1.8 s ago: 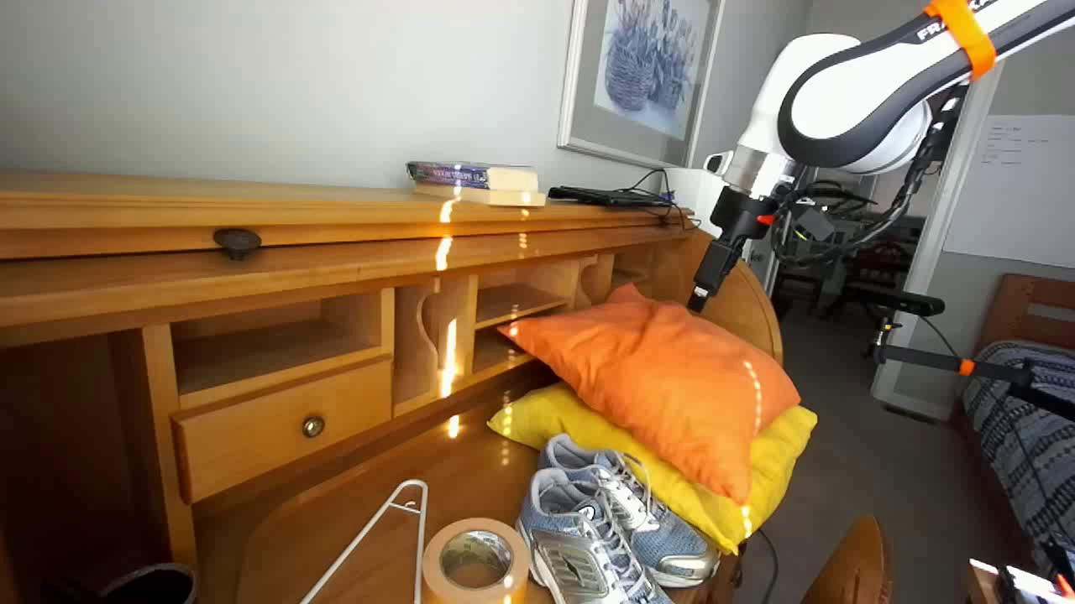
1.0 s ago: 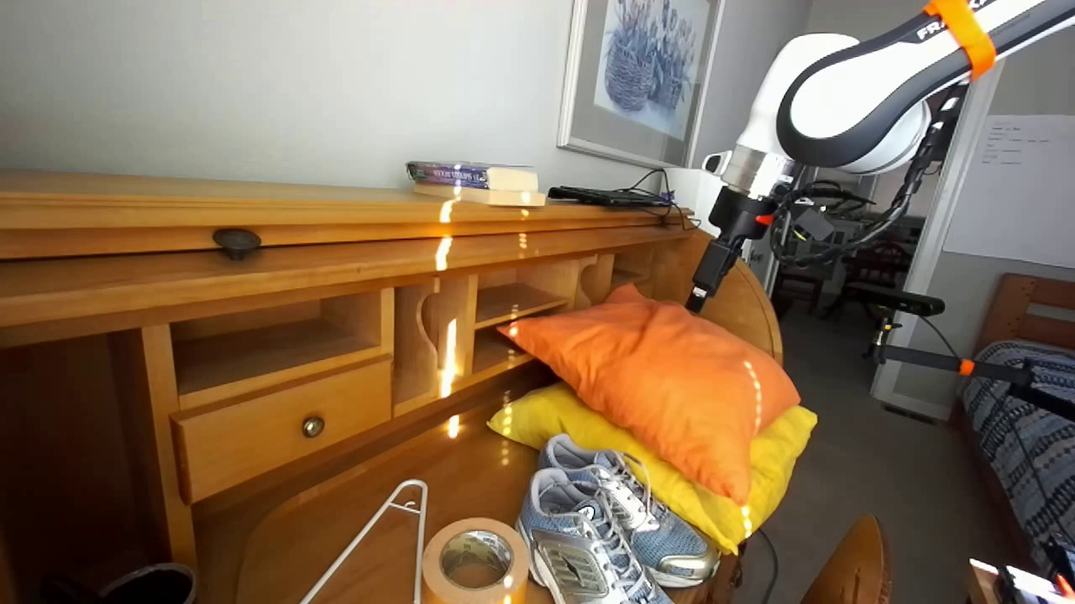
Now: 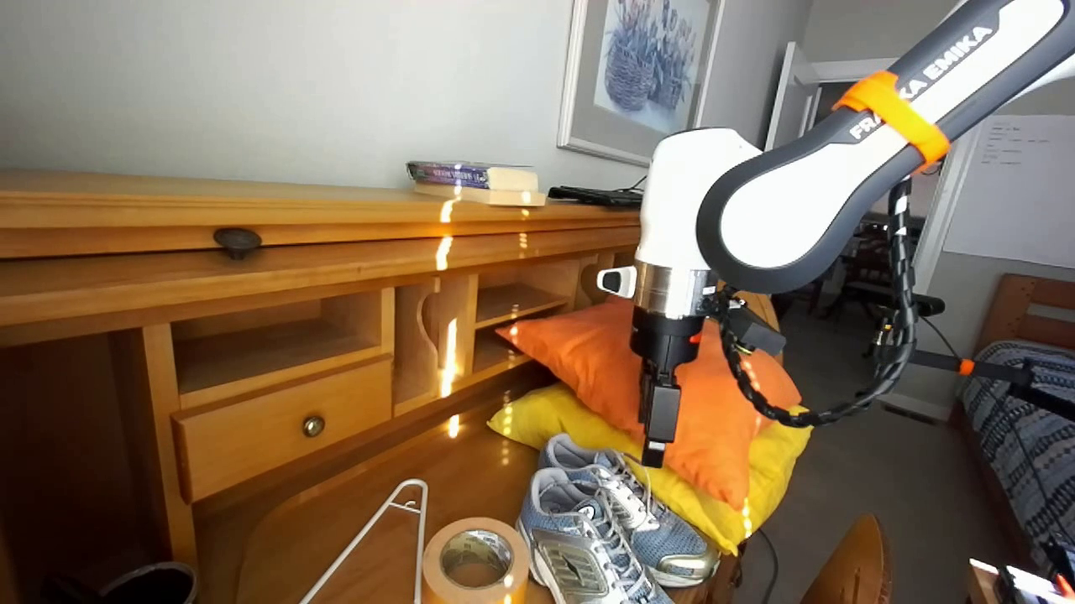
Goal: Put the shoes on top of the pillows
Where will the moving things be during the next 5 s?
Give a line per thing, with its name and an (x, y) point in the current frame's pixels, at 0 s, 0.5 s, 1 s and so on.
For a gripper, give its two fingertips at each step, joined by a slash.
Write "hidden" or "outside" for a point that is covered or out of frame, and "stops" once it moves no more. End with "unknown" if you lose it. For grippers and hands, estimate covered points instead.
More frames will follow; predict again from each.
blue and silver sneaker: (586, 554) (586, 554) (586, 554) (586, 554) (586, 554) (586, 553) (584, 546) (574, 536) (563, 526) (515, 520) (482, 533)
blue and silver sneaker: (628, 513) (628, 513) (628, 513) (628, 513) (626, 513) (622, 510) (613, 494) (599, 473) (586, 458) (537, 470) (507, 480)
roll of tan tape: (475, 570) (475, 570) (475, 570) (475, 570) (475, 570) (475, 570) (471, 567) (457, 567) (446, 564) (454, 570) (457, 572)
white clothes hanger: (380, 559) (380, 559) (380, 559) (380, 559) (380, 559) (380, 559) (376, 557) (362, 554) (355, 552) stops
gripper: (646, 424)/(652, 464) (606, 432)/(613, 475) (583, 441)/(586, 486) (580, 457)/(575, 500) (572, 471)/(565, 491) (564, 478)/(561, 483) (556, 467)/(554, 472) (543, 447)/(541, 453) (533, 435)/(532, 440) (526, 408)/(525, 413) (520, 348)/(519, 352)

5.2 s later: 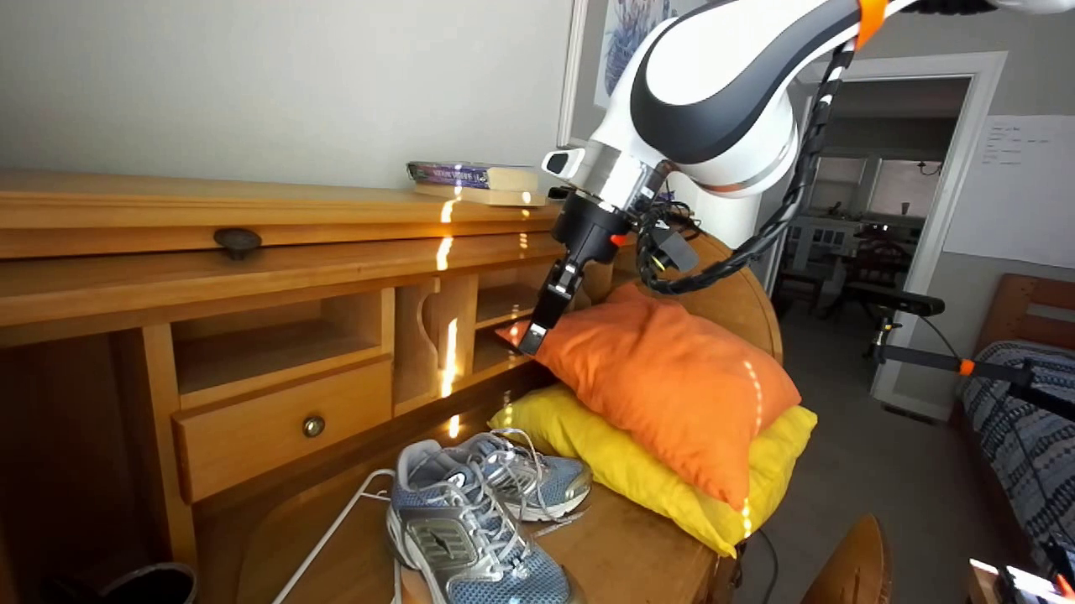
blue and silver sneaker: (472, 540) (472, 540) (472, 540) (472, 540) (474, 540) (478, 539) (480, 535) (480, 501) (511, 426) (581, 356) (647, 322)
gripper: (529, 349)/(528, 352) (533, 379)/(527, 398) (512, 420)/(500, 452) (484, 427)/(466, 461) (481, 447)/(462, 478) (473, 467)/(466, 478) (461, 472)/(458, 475) (450, 433)/(447, 436) (478, 358)/(475, 359) (554, 295)/(552, 295) (618, 269)/(616, 270)

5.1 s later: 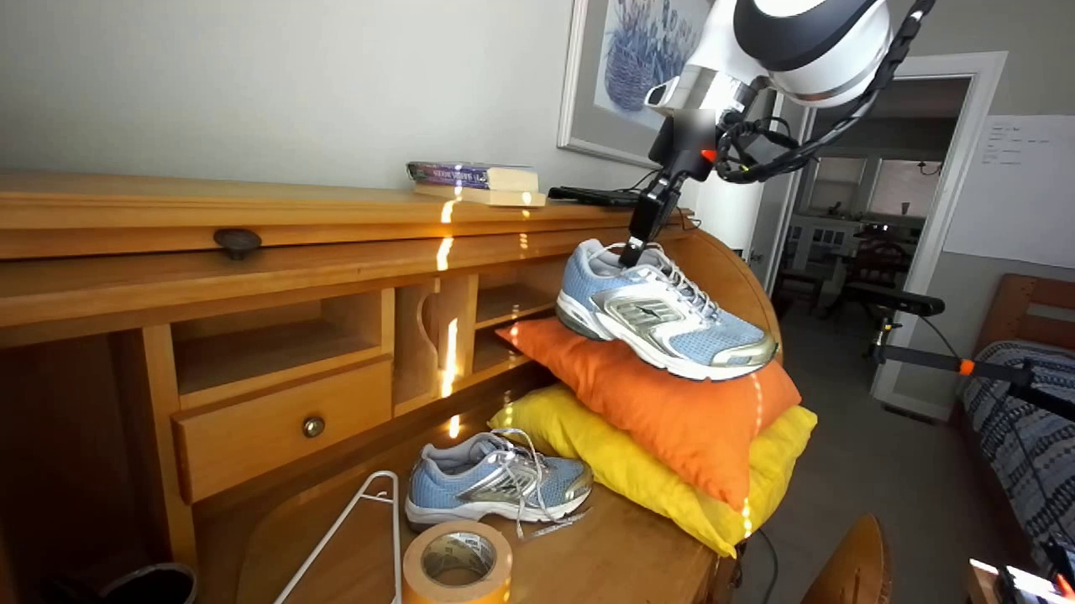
blue and silver sneaker: (662, 315) (693, 293) (690, 303) (683, 315) (679, 324) stops
gripper: (632, 264)/(630, 264) (668, 246)/(667, 246) (677, 254)/(677, 255) (661, 270)/(660, 271) (657, 269)/(648, 275) (644, 256)/(632, 268) (635, 277)/(634, 295) (636, 341)/(656, 369) (614, 417)/(651, 453) (556, 440)/(598, 482) (503, 453)/(540, 502)

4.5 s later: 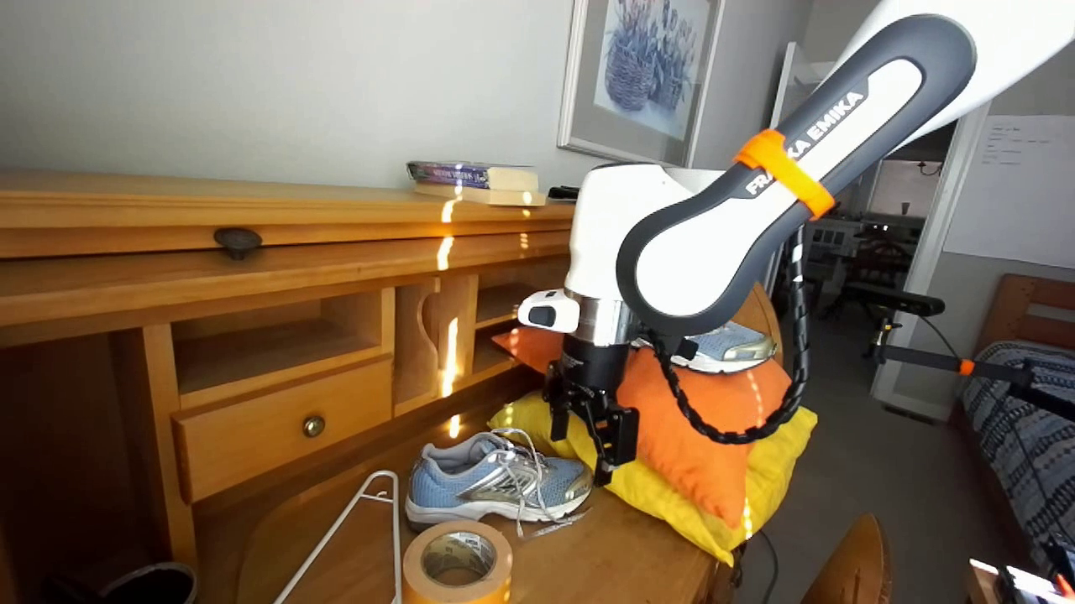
blue and silver sneaker: (499, 483) (494, 482) (490, 482) (492, 481) (496, 480) (497, 476) (493, 455) (508, 418) (546, 375) (589, 326) (631, 282)
gripper: (561, 440)/(602, 481) (505, 451)/(542, 500) (469, 454)/(502, 506) (463, 454)/(496, 505) (470, 468)/(482, 493) (484, 480)/(487, 486) (478, 452)/(481, 458) (494, 412)/(497, 418) (534, 367)/(537, 373) (573, 313)/(576, 319) (613, 254)/(615, 258)

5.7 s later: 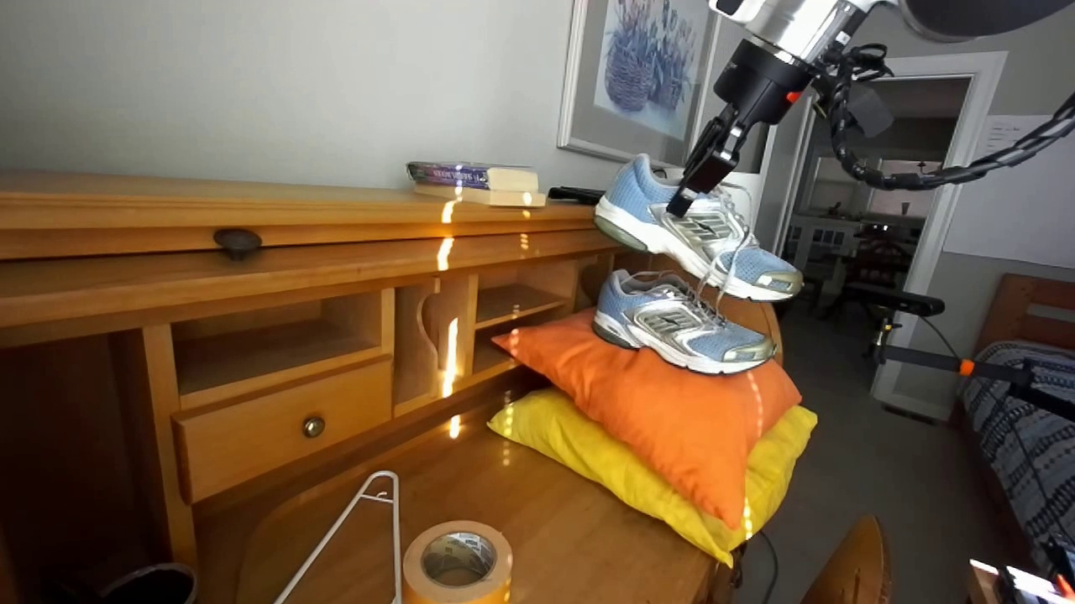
blue and silver sneaker: (694, 233) (723, 231) (752, 228) (739, 233) (714, 255) (705, 277) (697, 294) (689, 312) stops
gripper: (675, 209)/(675, 212) (720, 186)/(718, 189) (733, 199)/(732, 202) (720, 210)/(719, 212) (697, 234)/(696, 237) (683, 259)/(682, 261) (680, 272)/(678, 275) (670, 256)/(664, 269) (670, 240)/(657, 262) (683, 229)/(661, 247) (704, 242)/(679, 257)

